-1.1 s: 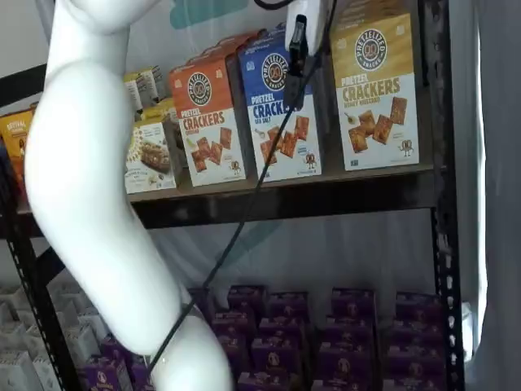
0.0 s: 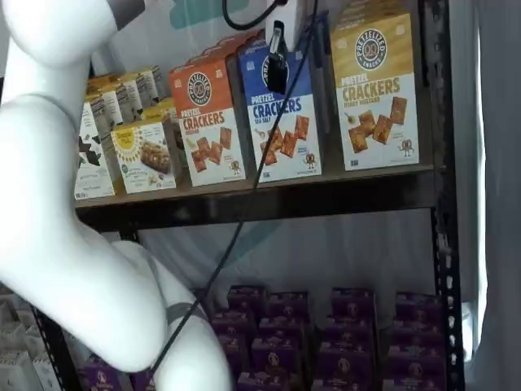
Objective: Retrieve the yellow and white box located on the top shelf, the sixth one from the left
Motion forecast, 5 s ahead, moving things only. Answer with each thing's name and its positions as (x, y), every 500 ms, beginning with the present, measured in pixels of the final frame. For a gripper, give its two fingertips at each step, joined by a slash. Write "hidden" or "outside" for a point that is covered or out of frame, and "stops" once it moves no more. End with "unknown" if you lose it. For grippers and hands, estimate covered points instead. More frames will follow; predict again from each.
gripper: (278, 89)/(292, 49) (291, 65)/(304, 16) (318, 51)/outside (336, 56)/(341, 9) (338, 56)/(343, 13) (345, 49)/(349, 11) (352, 53)/(355, 17) (352, 60)/(354, 26) (352, 60)/(354, 27) (350, 66)/(352, 33) (351, 67)/(353, 36)

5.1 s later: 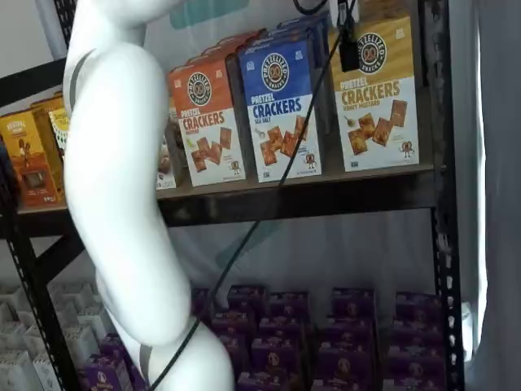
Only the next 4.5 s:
yellow and white pretzel cracker box: (375, 95) (375, 95) (375, 95) (375, 96) (375, 97) (374, 97) (370, 95) (364, 97) (353, 108) (339, 121)
gripper: (352, 67)/(353, 37) (353, 67)/(354, 39) (352, 64)/(353, 37) (352, 63)/(353, 37) (353, 60)/(353, 38) (353, 60)/(353, 40) (347, 56)/(349, 35) (340, 57)/(341, 34) (322, 70)/(325, 47) (310, 82)/(314, 59)

